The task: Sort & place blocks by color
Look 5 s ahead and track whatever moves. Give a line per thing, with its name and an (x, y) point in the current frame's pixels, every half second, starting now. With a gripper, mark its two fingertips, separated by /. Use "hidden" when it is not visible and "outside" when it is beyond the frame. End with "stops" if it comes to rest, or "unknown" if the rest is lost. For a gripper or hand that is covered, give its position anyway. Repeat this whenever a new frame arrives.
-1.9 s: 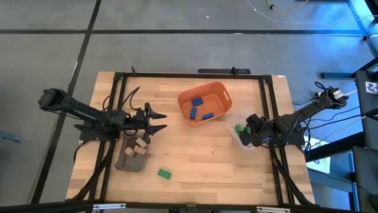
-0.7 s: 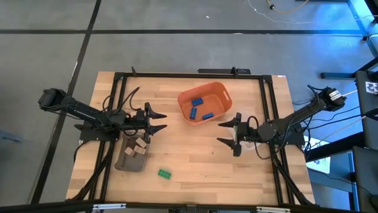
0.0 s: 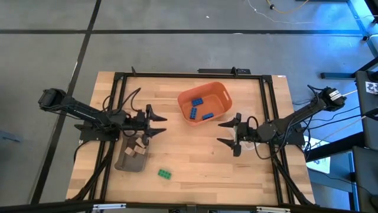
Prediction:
robot's left gripper: (167, 120)/(167, 128) (167, 124)/(166, 133) (167, 127)/(165, 135) (167, 127)/(165, 136) (167, 126)/(165, 135) (167, 127)/(165, 136) (167, 127)/(165, 136) (173, 138)/(170, 148) (173, 151)/(167, 164) (169, 161)/(164, 173) (168, 162)/(163, 174)

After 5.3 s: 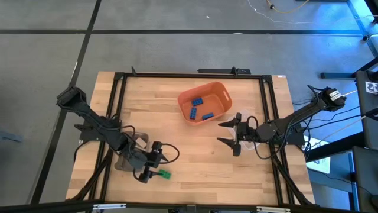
green toy brick: (165, 174) (165, 174) (165, 174) (165, 174) (165, 174) (165, 174) (165, 174) (165, 174) (168, 161) (171, 135) (169, 121)
robot's left gripper: (168, 162)/(163, 175) (168, 162)/(163, 175) (168, 162)/(163, 174) (167, 163)/(162, 175) (166, 169)/(160, 180) (168, 168)/(163, 179) (166, 166)/(162, 176) (166, 167)/(162, 176) (166, 165)/(163, 170) (171, 131)/(170, 137) (168, 118)/(168, 123)

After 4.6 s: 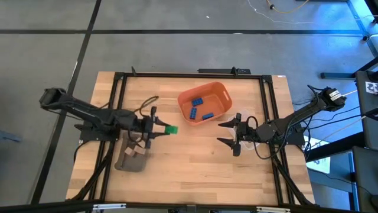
green toy brick: (171, 130) (168, 119) (167, 120) (180, 128) (190, 134) (193, 138) (194, 135) (219, 129) (242, 129) (248, 131) (248, 132)
robot's left gripper: (171, 128)/(170, 134) (168, 118)/(168, 124) (167, 120)/(167, 125) (179, 127)/(179, 133) (192, 133)/(192, 139) (192, 135)/(192, 141) (191, 131)/(191, 139) (174, 121)/(175, 134) (168, 119)/(169, 131) stops
robot's right gripper: (217, 138)/(218, 125) (217, 138)/(218, 125) (217, 138)/(218, 125) (210, 141)/(210, 127) (194, 141)/(196, 128) (191, 142)/(192, 131) (193, 139)/(194, 133) (217, 130)/(220, 125) (247, 130)/(249, 126) (247, 135)/(250, 130) (246, 139)/(251, 129)

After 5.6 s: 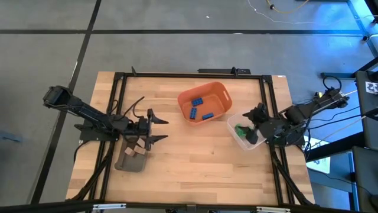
robot's left gripper: (169, 123)/(168, 135) (165, 120)/(164, 133) (165, 120)/(164, 133) (165, 121)/(164, 133) (165, 121)/(164, 133) (165, 120)/(164, 133) (165, 121)/(164, 133) (165, 121)/(163, 133) (151, 115)/(151, 117) (151, 120)/(151, 120) (151, 124)/(151, 124)
robot's right gripper: (238, 127)/(243, 116) (230, 130)/(232, 117) (230, 134)/(230, 121) (230, 133)/(230, 120) (230, 133)/(230, 120) (230, 133)/(230, 120) (230, 132)/(230, 119) (230, 132)/(230, 119) (230, 131)/(230, 118) (230, 121)/(232, 113) (242, 115)/(242, 115)

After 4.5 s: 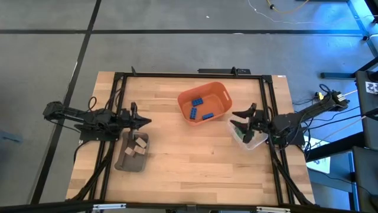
robot's right gripper: (230, 121)/(232, 113) (242, 115)/(242, 115) (240, 118)/(240, 118) stops

